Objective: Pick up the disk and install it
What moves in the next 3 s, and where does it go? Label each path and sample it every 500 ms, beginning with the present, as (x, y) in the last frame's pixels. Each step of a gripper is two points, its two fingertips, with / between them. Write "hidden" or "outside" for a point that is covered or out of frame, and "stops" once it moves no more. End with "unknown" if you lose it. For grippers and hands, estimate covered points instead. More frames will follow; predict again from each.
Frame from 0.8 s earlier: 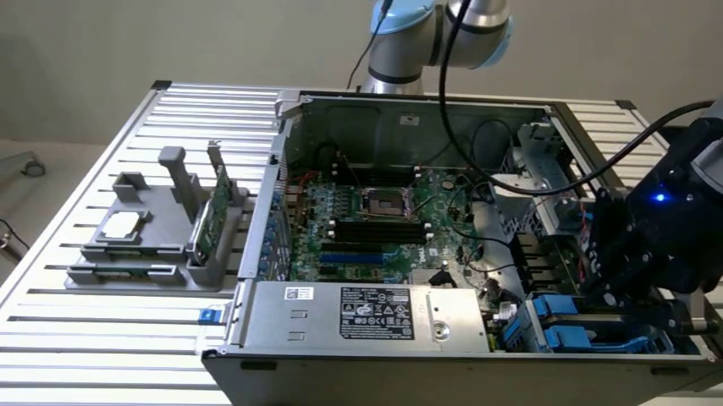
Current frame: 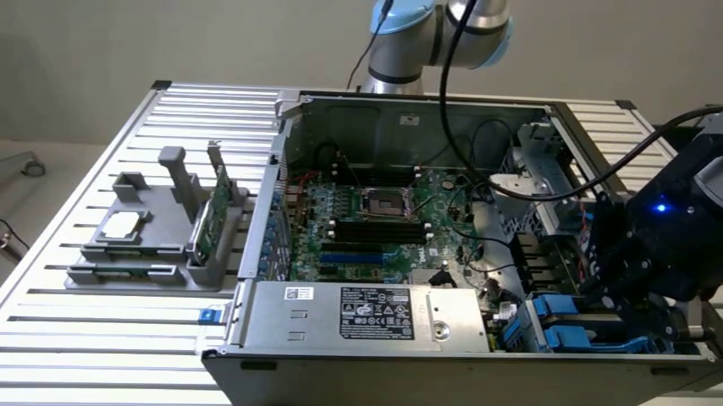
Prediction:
gripper: (587, 304)/(584, 297) (586, 304)/(584, 298) (586, 304)/(583, 298) (587, 308)/(582, 295) (593, 315)/(581, 284) (593, 314)/(581, 281) (580, 313)/(570, 282)

